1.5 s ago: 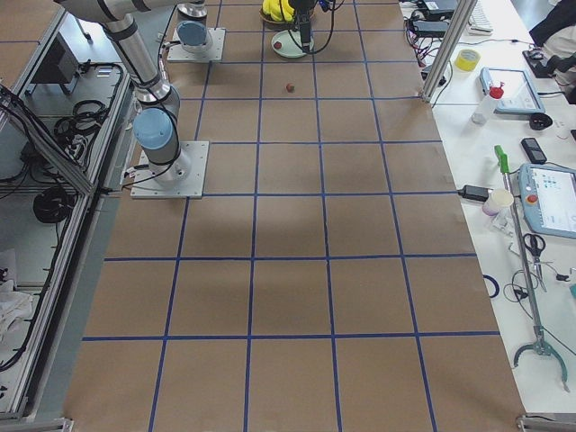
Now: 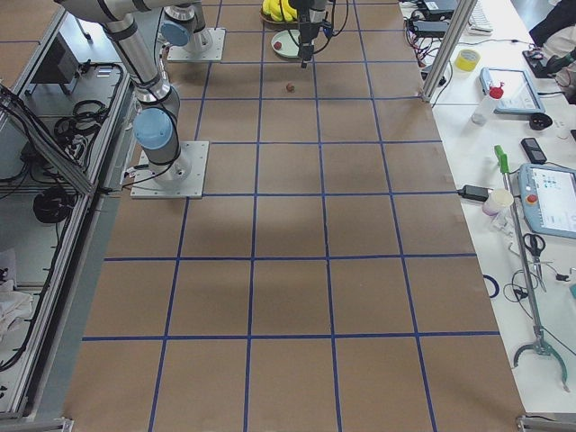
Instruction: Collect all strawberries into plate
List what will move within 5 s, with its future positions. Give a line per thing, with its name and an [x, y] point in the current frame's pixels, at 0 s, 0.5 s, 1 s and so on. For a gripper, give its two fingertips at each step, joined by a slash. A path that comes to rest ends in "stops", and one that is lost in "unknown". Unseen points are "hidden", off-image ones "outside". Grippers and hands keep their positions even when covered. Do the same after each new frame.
red strawberry: [290, 87] [290, 87] [290, 87] [290, 87] [290, 87] [290, 87] [302, 68] [313, 50] hidden [282, 49] [281, 49]
robot's left gripper: [299, 57]/[303, 68] [297, 73]/[297, 83] [294, 77]/[291, 87] [292, 81]/[288, 89] [291, 83]/[288, 90] [290, 86]/[289, 90] [299, 77]/[298, 80] [312, 42]/[312, 46] [304, 35]/[303, 39] [301, 31]/[302, 39] [314, 1]/[315, 12]

